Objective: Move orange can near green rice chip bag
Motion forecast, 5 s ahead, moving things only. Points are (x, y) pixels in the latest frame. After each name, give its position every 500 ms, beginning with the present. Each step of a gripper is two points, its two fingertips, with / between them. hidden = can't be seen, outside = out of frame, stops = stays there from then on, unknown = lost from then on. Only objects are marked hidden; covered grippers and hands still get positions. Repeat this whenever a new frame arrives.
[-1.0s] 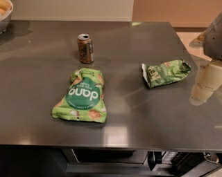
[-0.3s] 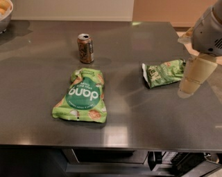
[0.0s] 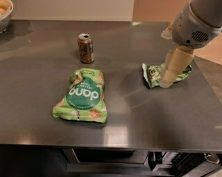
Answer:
robot gripper: (164, 85)/(162, 36) (132, 71)/(137, 29) (108, 64)/(119, 27) (93, 58)/(104, 26) (84, 55)/(94, 26) (81, 53)/(92, 27) (77, 51)/(89, 27) (76, 49)/(87, 30) (80, 47)/(86, 37) (80, 46)/(86, 37) (79, 49)/(85, 40)

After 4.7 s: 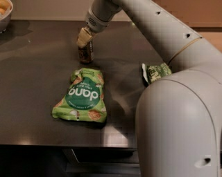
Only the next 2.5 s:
orange soda can: (85, 49) (84, 52) (83, 56) (82, 59) (82, 61) (83, 62)
robot gripper: (80, 46)/(86, 37) (79, 50)/(85, 41) (78, 55)/(84, 45) (77, 59)/(83, 49) (78, 62)/(83, 51) (78, 62)/(84, 52)

